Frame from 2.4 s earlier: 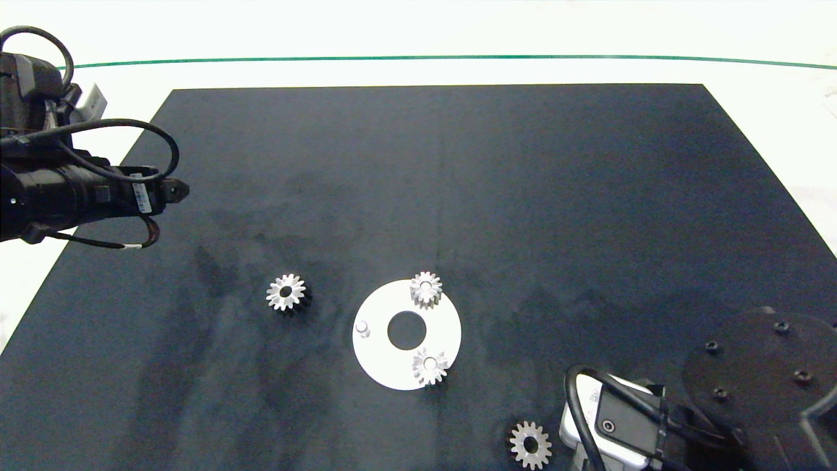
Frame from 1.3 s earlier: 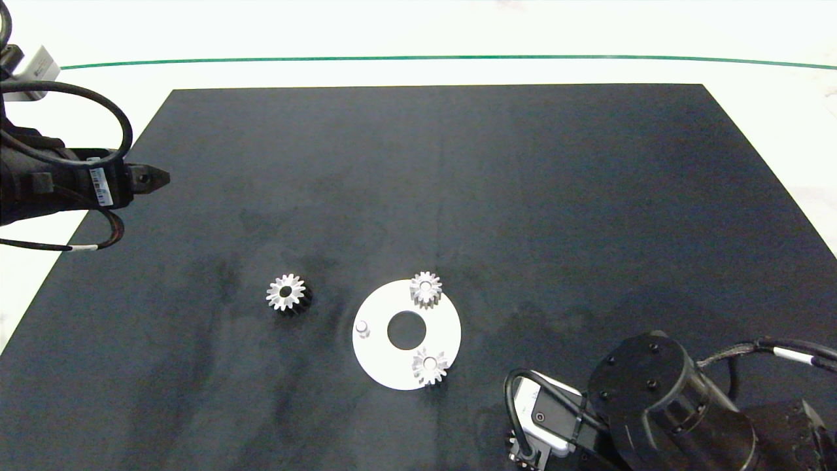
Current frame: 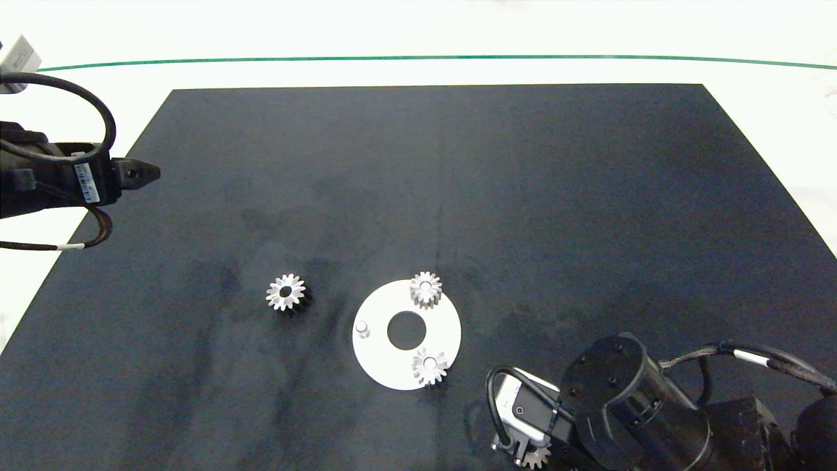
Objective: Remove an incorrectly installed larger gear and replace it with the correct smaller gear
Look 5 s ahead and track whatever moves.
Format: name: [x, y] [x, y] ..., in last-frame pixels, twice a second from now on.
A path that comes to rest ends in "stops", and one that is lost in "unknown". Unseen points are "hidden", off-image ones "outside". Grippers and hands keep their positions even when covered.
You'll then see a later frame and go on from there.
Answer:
larger silver gear: [531, 445] [531, 445] [531, 445] [522, 414] [486, 357] [426, 321] [385, 317] [376, 328] [375, 330] [374, 322] [365, 318]
robot's left gripper: [93, 172] [92, 171] [91, 169] [82, 168] [48, 161] [27, 155] [25, 153] [23, 152] [23, 152] [12, 147] [7, 144]
robot's right gripper: [546, 436] [542, 435] [538, 425] [529, 400] [502, 355] [441, 317] [397, 315] [385, 332] [390, 331] [387, 330] [385, 340]

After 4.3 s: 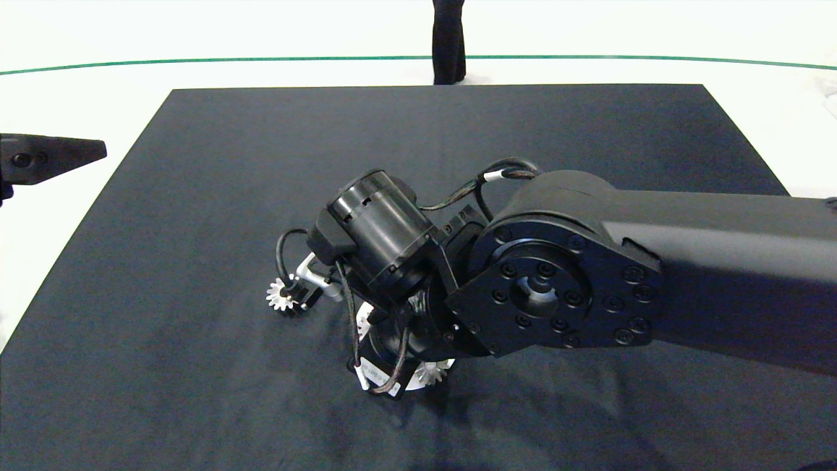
larger silver gear: [377, 323] [368, 319] [359, 316] [350, 305] [343, 294] [346, 299] [354, 309] [357, 315] stops
robot's left gripper: [15, 149] [8, 145] [1, 142] outside stops
robot's right gripper: [388, 327] [383, 345] [370, 319] [349, 296] [351, 294] [356, 301] [363, 307] [366, 315] stops

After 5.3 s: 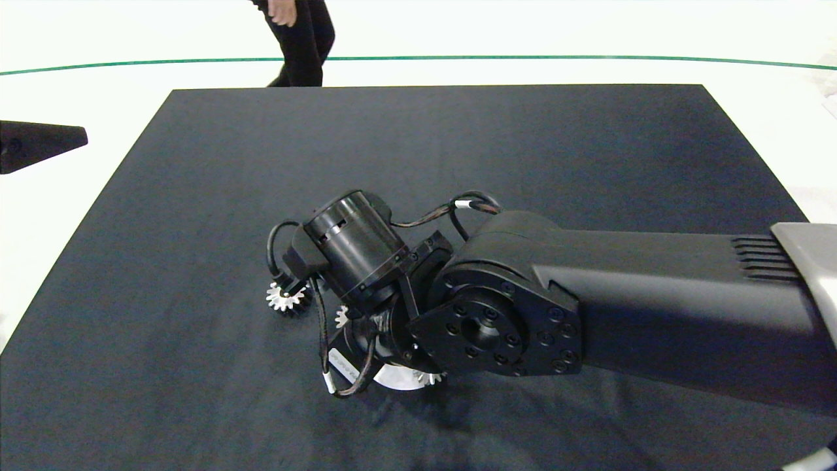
larger silver gear: [356, 319] [361, 321] [366, 322] [366, 323] [365, 328] [365, 334] [369, 343] [372, 353] [371, 351] [364, 343] [367, 338]
robot's right gripper: [368, 321] [375, 328] [375, 321] [373, 324] [373, 328] [383, 344] [399, 356] [399, 361] [383, 355] [374, 343] [378, 337]

